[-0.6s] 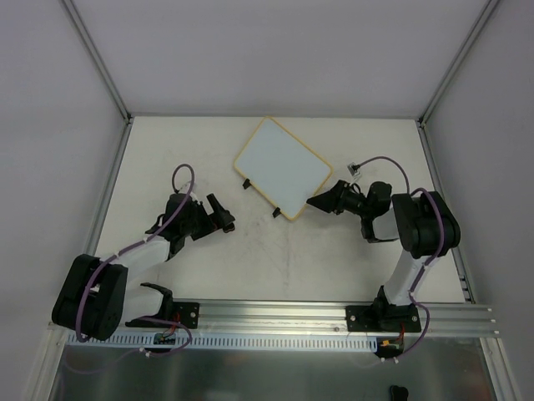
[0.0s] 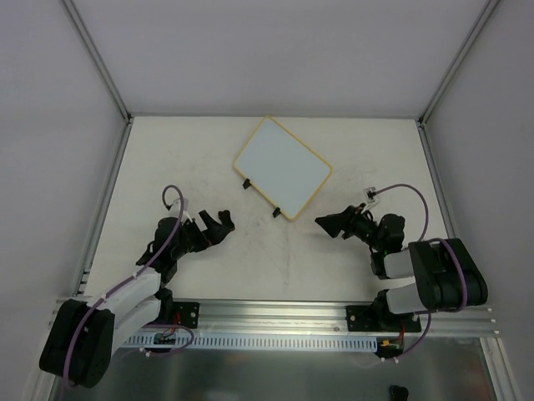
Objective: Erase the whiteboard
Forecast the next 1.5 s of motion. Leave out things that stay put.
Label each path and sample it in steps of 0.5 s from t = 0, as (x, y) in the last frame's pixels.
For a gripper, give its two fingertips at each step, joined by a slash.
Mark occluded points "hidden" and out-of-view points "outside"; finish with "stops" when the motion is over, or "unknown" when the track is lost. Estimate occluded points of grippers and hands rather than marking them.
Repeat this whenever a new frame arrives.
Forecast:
robot's left gripper: (211, 236)/(229, 229) (210, 226)/(227, 223) (211, 221)/(228, 220) (211, 221)/(228, 219)
robot's right gripper: (316, 218)/(326, 216) (328, 207)/(343, 199) (330, 213)/(349, 211) (327, 214)/(345, 212)

